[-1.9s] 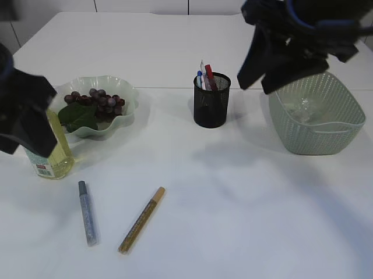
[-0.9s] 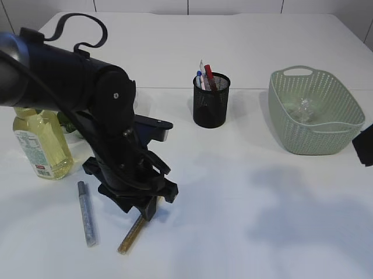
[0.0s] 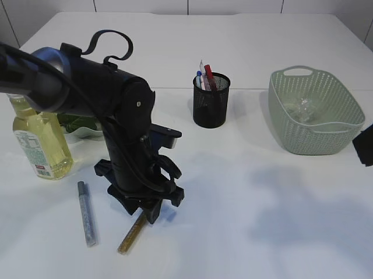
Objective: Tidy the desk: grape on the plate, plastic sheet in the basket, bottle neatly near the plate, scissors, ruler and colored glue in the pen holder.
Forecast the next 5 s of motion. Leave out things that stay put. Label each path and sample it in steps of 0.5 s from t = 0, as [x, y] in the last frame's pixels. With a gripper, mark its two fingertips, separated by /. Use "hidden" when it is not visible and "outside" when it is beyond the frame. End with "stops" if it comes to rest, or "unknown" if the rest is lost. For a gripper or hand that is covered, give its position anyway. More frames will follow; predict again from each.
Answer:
gold glitter glue pen: [142, 220] [142, 220] [142, 220] [142, 220] [142, 216] [145, 186] [160, 103] [196, 41] [212, 33] [211, 39] [211, 47]
robot's left gripper: [136, 211]/[153, 219] [133, 219]/[150, 226] [132, 223]/[148, 231] [137, 225]/[144, 228] [139, 224]/[145, 227] [141, 200]/[148, 202] [155, 121]/[161, 123] [200, 45]/[206, 46] [222, 46]/[228, 47] [212, 46]/[217, 47] [214, 56]/[219, 57]

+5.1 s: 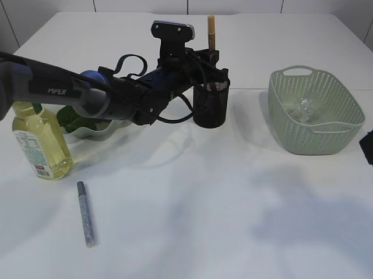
gold glitter glue pen: [212, 48] [214, 52] [214, 63] [214, 82] [214, 92] stops
robot's left gripper: [214, 56]/[219, 56] [216, 59]/[222, 60] [215, 64]/[222, 65] [213, 64]/[223, 66] [213, 45]/[224, 47] [197, 7]/[210, 9] [182, 4]/[195, 6] [163, 30]/[176, 30] [118, 92]/[134, 93] [112, 107]/[129, 106] [77, 171]/[96, 170]

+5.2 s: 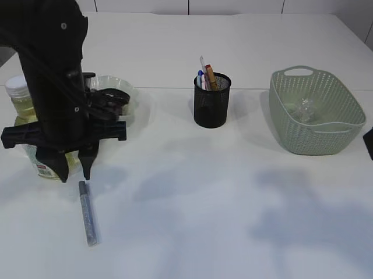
robot's left gripper: [66, 176]/[85, 175] [63, 193]/[82, 190] [70, 198]/[88, 195] [65, 216]/[83, 213] [78, 210]/[95, 206] [73, 222]/[89, 218] [80, 220]/[95, 216] [75, 219]/[90, 215] [74, 218]/[90, 215] [77, 218]/[92, 214] [76, 219]/[96, 214]
robot's right gripper: [372, 148]/outside outside outside outside outside outside outside outside outside stops

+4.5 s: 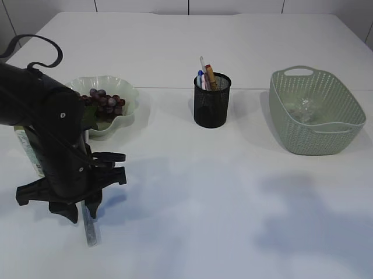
silver glitter glue pen: [87, 213] [87, 213] [87, 213] [87, 213] [87, 213] [88, 213] [89, 213] [92, 214] [92, 218] [94, 206] [95, 186]
robot's left gripper: [76, 217]/[92, 214] [76, 219]/[96, 214] [75, 219]/[94, 214] [77, 220]/[97, 214] [79, 230]/[98, 223] [82, 231]/[98, 226] [89, 228]/[94, 227] [88, 230]/[92, 229] [82, 235]/[86, 236] [84, 220]/[88, 221] [84, 219]/[88, 220]
robot's right gripper: outside outside outside outside outside outside outside outside outside [371, 158]/outside [342, 166]/[366, 161]

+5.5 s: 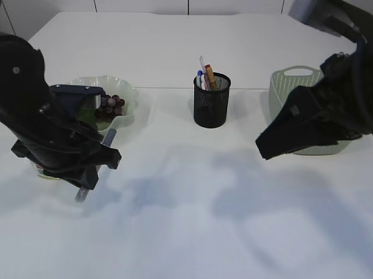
silver glitter glue pen: [96, 166] [101, 147] [122, 128] [143, 110] [164, 91] [170, 84] [177, 80] stops
robot's left gripper: [87, 183]/[92, 184] [95, 170]/[100, 170] [129, 146]/[133, 146] [139, 125]/[144, 125] [157, 118]/[161, 118] [165, 109]/[169, 109] [173, 105]/[177, 105] stops
robot's right gripper: [261, 149]/[279, 145] [201, 105]/[218, 111] [184, 92]/[200, 102] [178, 66]/[198, 84] [172, 56]/[192, 76] [168, 50]/[186, 72] [167, 42]/[184, 66] [167, 40]/[184, 62] [172, 47]/[179, 56] stops

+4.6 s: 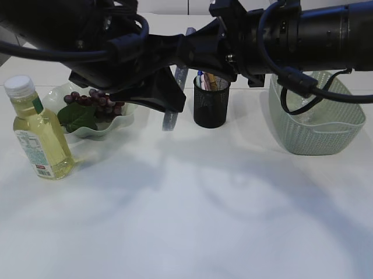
silver glitter glue pen: [180, 79] [180, 79] [180, 79] [180, 80] [180, 81] [180, 82] [181, 83] [203, 82] [232, 94] [230, 80] [221, 60]
robot's left gripper: [175, 106]/[179, 106] [175, 106]/[180, 106] [174, 106]/[180, 106] [173, 106]/[182, 105] [171, 106]/[184, 104] [165, 104]/[185, 102] [150, 110]/[189, 106] [143, 99]/[185, 94] [124, 112]/[163, 114] [110, 108]/[147, 115] [113, 96]/[148, 103]
robot's right gripper: [173, 50]/[178, 56] [173, 50]/[178, 56] [173, 50]/[178, 56] [173, 50]/[178, 56] [173, 52]/[178, 58] [173, 52]/[178, 58] [173, 52]/[179, 58] [194, 58]/[200, 61] [219, 76]/[226, 74] [235, 55]/[242, 52] [216, 27]/[223, 26]

